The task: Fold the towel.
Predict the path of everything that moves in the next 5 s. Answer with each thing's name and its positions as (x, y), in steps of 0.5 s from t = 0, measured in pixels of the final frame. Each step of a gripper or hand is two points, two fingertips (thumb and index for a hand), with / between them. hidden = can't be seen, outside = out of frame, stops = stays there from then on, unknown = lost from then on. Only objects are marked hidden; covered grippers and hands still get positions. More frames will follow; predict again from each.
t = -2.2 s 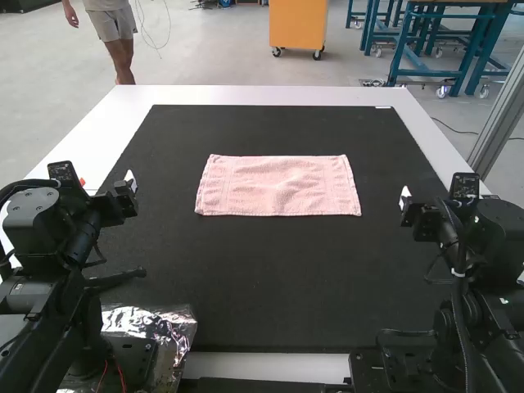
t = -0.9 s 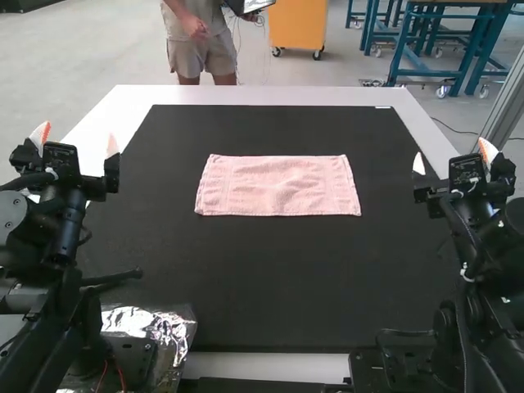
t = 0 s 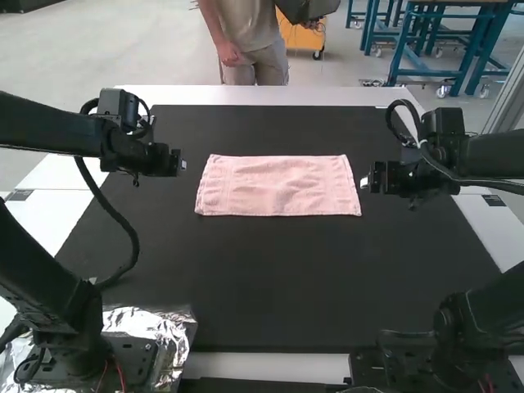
pink towel: (278, 186) (278, 186) (278, 186) (278, 186) (278, 186) (278, 186) (278, 186) (274, 187) (273, 187) (274, 192) (274, 197)
hand on the left: (242, 59)/(237, 66) (235, 66)/(235, 73) (250, 60)/(249, 68) (263, 61)/(261, 69) (265, 62)/(263, 70) (262, 64)/(260, 72) (260, 65)/(258, 73) (259, 64)/(257, 73) (262, 64)/(260, 73) (269, 64)/(266, 72) (268, 64)/(264, 71)
hand on the right: (317, 22)/(305, 26) (332, 25)/(320, 29) (347, 29)/(334, 32) (361, 27)/(347, 30) (362, 27)/(348, 30) (355, 27)/(341, 30) stops
robot's left gripper: (150, 169)/(184, 166) (172, 166)/(202, 164) (180, 164)/(208, 164) (183, 166)/(210, 168) (184, 165)/(211, 167) (185, 169)/(212, 171) (208, 172)/(208, 172) (200, 163)/(200, 163) (196, 158)/(196, 158) (191, 173)/(191, 173) (178, 198)/(195, 199)
robot's right gripper: (364, 183)/(397, 182) (341, 170)/(370, 168) (333, 174)/(359, 171) (331, 170)/(356, 166) (331, 165)/(356, 161) (332, 168)/(357, 163) (342, 167)/(342, 167) (344, 161)/(344, 161) (349, 166)/(349, 166) (354, 180)/(354, 180) (349, 206)/(364, 206)

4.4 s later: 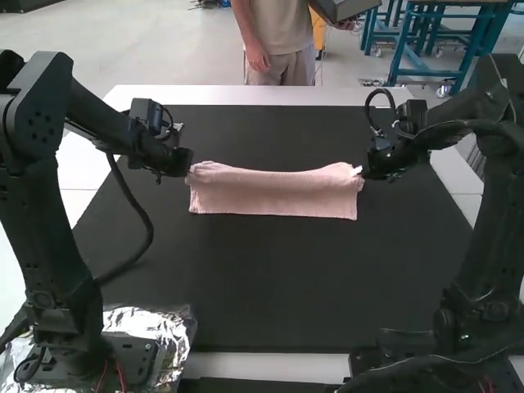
pink towel: (274, 192) (274, 196) (274, 200) (275, 203) (281, 204) (275, 203) (267, 201) (257, 201) (252, 201) (247, 199) (245, 201)
robot's left gripper: (192, 170)/(192, 170) (187, 196)/(190, 196) (156, 174)/(188, 172) (156, 172)/(188, 168) (156, 172)/(188, 168) (159, 166)/(191, 163) (160, 162)/(192, 159) (134, 168)/(167, 163) (130, 168)/(163, 163) stops
robot's right gripper: (354, 171)/(354, 171) (353, 204)/(356, 204) (351, 189)/(377, 188) (341, 200)/(366, 198) (353, 207)/(353, 207) (369, 184)/(369, 184) (293, 176)/(293, 176) (253, 185)/(253, 185) (236, 189)/(236, 189) (227, 189)/(229, 188) (211, 161)/(229, 155)

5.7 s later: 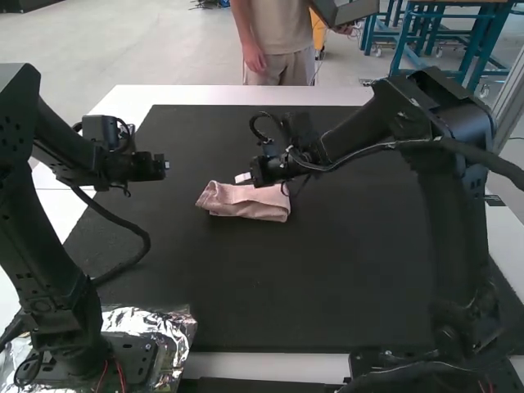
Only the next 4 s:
robot's left gripper: (135, 168)/(168, 164) (137, 168)/(170, 163) (142, 154)/(175, 150) (126, 69)/(167, 68) (41, 1)/(104, 4) outside/(46, 22) (75, 110)/(130, 117) (93, 180)/(139, 175) (93, 182)/(137, 174)
robot's right gripper: (238, 176)/(238, 176) (233, 199)/(233, 199) (228, 184)/(228, 184) (264, 48)/(291, 50) outside outside (451, 103)/(518, 102) (407, 188)/(455, 185) (407, 189)/(455, 185)

